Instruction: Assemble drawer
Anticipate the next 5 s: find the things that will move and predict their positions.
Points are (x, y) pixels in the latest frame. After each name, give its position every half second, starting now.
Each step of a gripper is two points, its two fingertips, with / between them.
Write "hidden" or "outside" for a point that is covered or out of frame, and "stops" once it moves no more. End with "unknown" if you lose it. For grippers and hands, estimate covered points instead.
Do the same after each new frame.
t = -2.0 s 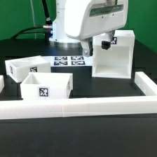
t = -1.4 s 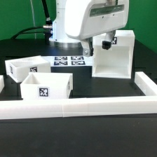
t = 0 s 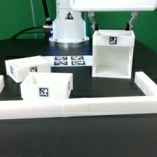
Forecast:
white drawer housing: (113, 54) (113, 54) (113, 54) (113, 54) (113, 54) (112, 54) (110, 54) (110, 58) (109, 64) (107, 68) (106, 68)
gripper: (99, 30)/(125, 30) (100, 30)/(126, 30) (114, 27)/(138, 27) (120, 36)/(142, 36) (122, 39)/(138, 39) (129, 39)/(130, 39) (129, 39)/(130, 39) (128, 41)/(129, 41) (130, 47)/(131, 47) (129, 53)/(130, 53) (130, 53)/(132, 53)

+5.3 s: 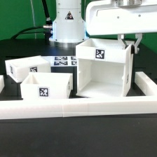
white drawer housing: (105, 68) (112, 68) (120, 67) (125, 68) (129, 71) (131, 74) stops
gripper: (130, 53)/(132, 53) (130, 55)/(132, 55) (136, 53)/(137, 53) (138, 57)/(138, 57) (145, 59)/(146, 59) (147, 62)/(148, 62) (138, 55)/(152, 58) (127, 33)/(150, 33) (125, 34)/(152, 32) (90, 37)/(119, 33) (55, 46)/(84, 43)

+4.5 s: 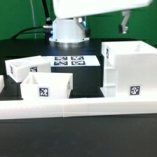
white drawer with knob: (47, 87) (47, 87) (47, 87) (47, 87) (47, 87) (47, 87) (46, 87) (45, 87) (42, 86) (40, 84) (38, 83)
gripper: (90, 37)/(119, 33) (55, 46)/(84, 43) (53, 55)/(81, 53) (44, 74)/(71, 73) (45, 85)/(71, 85) (46, 88)/(72, 88) (49, 88)/(75, 89) (50, 89)/(72, 89) (60, 89)/(62, 89) (60, 89)/(62, 89) (59, 84)/(60, 84)

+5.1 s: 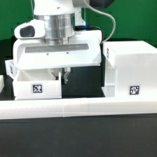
white drawer with knob: (38, 84) (45, 85) (52, 86) (61, 88) (70, 89) (80, 89) (77, 89) (79, 88) (83, 88) (87, 88) (93, 89)
gripper: (59, 84)/(60, 84) (58, 84)/(60, 84) (59, 85)/(60, 84) (58, 85)/(59, 84) (63, 85)/(63, 84) (68, 85)/(68, 84) (67, 85)/(67, 84) (64, 85)/(63, 84) (71, 84)/(71, 83) (76, 84)/(76, 84) (82, 85)/(82, 84)

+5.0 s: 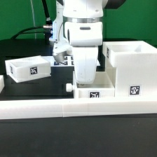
white drawer with knob: (93, 89) (93, 89) (92, 89) (93, 89) (93, 90) (93, 89) (94, 89) (95, 90) (97, 90) (100, 90) (102, 90)
gripper: (82, 85)/(82, 84) (81, 85)/(81, 85) (81, 85)/(81, 85) (80, 86)/(80, 85) (80, 86)/(80, 86) (80, 86)/(79, 85) (81, 86)/(81, 86) (84, 87)/(84, 86) (84, 87)/(84, 86) (90, 86)/(89, 86) (90, 90)/(88, 83)

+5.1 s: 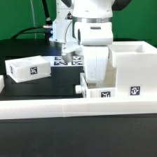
white drawer with knob: (103, 90) (103, 90) (103, 90) (103, 90) (103, 90) (103, 90) (105, 90) (117, 89) (125, 89) stops
gripper: (91, 90)/(88, 81) (92, 78)/(89, 69) (74, 82)/(72, 72) (59, 90)/(58, 79) (72, 96)/(69, 85) (78, 96)/(75, 85) (81, 96)/(77, 85) (88, 96)/(84, 85) (103, 95)/(97, 84) (101, 95)/(95, 84) (70, 88)/(69, 77)

